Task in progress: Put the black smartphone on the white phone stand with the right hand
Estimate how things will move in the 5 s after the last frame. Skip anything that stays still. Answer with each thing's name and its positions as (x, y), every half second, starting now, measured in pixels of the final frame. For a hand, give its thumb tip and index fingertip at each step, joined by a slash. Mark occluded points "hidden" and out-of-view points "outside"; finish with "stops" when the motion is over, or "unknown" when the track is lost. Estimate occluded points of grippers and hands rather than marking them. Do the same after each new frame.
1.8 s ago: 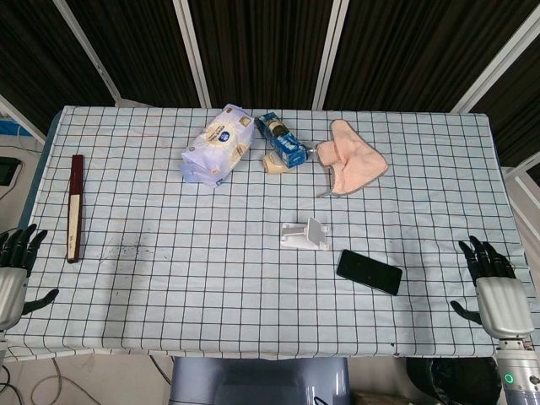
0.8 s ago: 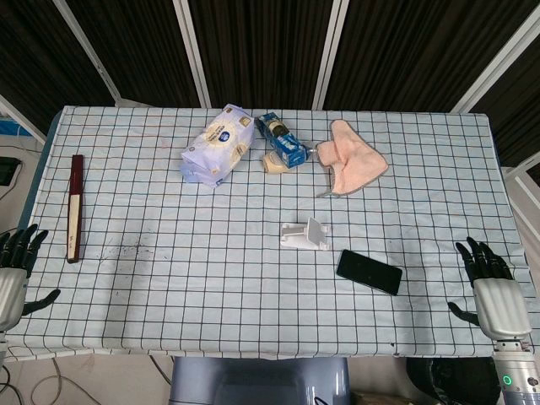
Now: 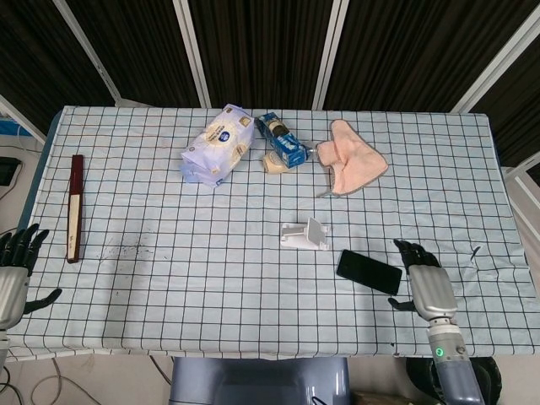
black smartphone: (369, 273) (369, 273) (369, 273) (369, 273) (369, 273) (369, 273) (370, 277) (370, 281) (365, 270) (354, 251) (345, 230)
right robot hand: (389, 300)/(394, 240) (375, 296)/(381, 242) (365, 293)/(371, 244) (364, 292)/(370, 247) (363, 291)/(368, 251) (362, 290)/(369, 252) (363, 294)/(369, 258) (364, 297)/(368, 265) (358, 287)/(364, 255) (346, 268)/(355, 238) (336, 248)/(343, 220)

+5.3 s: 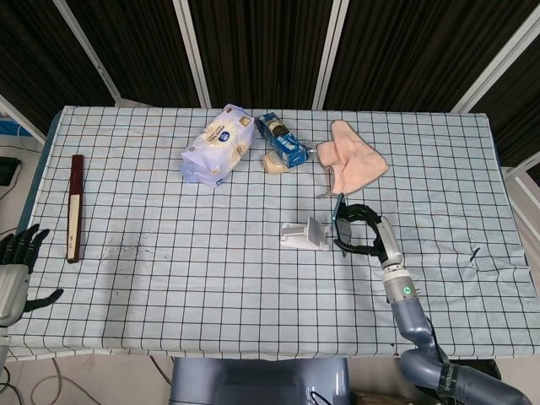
black smartphone: (343, 222) (337, 218) (329, 217) (326, 217) (318, 218) (317, 220) (317, 223) (317, 224) (316, 224) (315, 225) (313, 226)
right robot hand: (335, 240)/(338, 213) (330, 236)/(332, 208) (323, 235)/(326, 207) (321, 234)/(324, 205) (314, 234)/(317, 203) (312, 235)/(316, 207) (310, 238)/(314, 209) (309, 239)/(313, 210) (309, 239)/(313, 210) (308, 241)/(314, 211) (307, 244)/(314, 210)

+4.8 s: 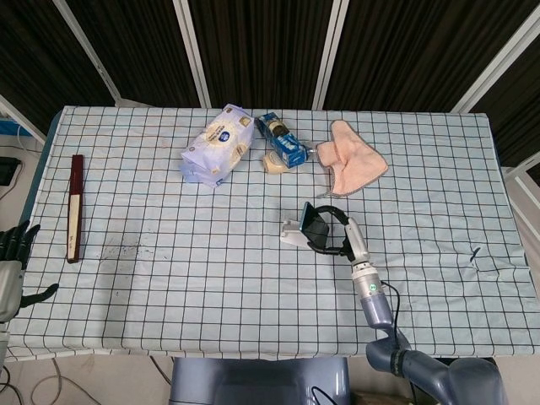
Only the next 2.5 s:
right robot hand: (308, 243)/(314, 211) (305, 246)/(315, 208) (306, 247)/(328, 195) (349, 242)/(376, 188) (402, 267)/(424, 209) (442, 309)/(453, 247)

